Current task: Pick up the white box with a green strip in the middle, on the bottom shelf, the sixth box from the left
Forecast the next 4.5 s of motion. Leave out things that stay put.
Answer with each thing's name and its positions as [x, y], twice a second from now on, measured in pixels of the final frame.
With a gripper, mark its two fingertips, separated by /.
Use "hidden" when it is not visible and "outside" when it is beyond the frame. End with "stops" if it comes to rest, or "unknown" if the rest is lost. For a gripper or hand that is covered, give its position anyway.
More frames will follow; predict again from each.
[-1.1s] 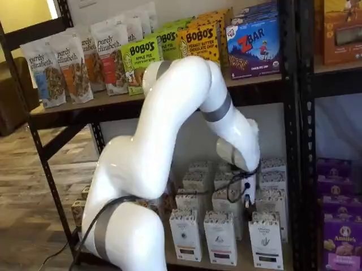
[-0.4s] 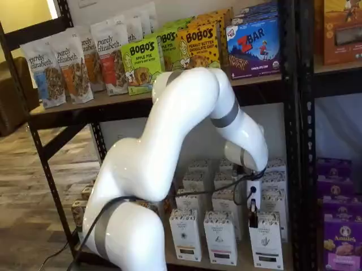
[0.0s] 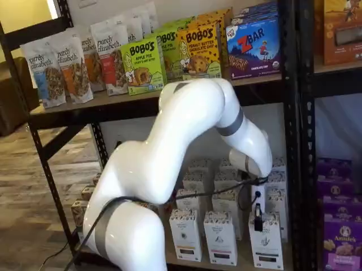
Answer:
white box with green strip: [266, 241] [266, 241] [266, 241] [266, 241] [266, 241] [267, 242] [263, 243] [252, 244] [235, 240] [223, 235]
gripper: [259, 228]/[259, 210] [262, 231]/[262, 214] [262, 237]/[262, 220] [262, 237]/[262, 223] [261, 236]/[261, 224] [261, 235]/[261, 225] [259, 237]/[259, 226] [246, 238]/[247, 227] [227, 236]/[228, 224] [210, 227]/[213, 215]

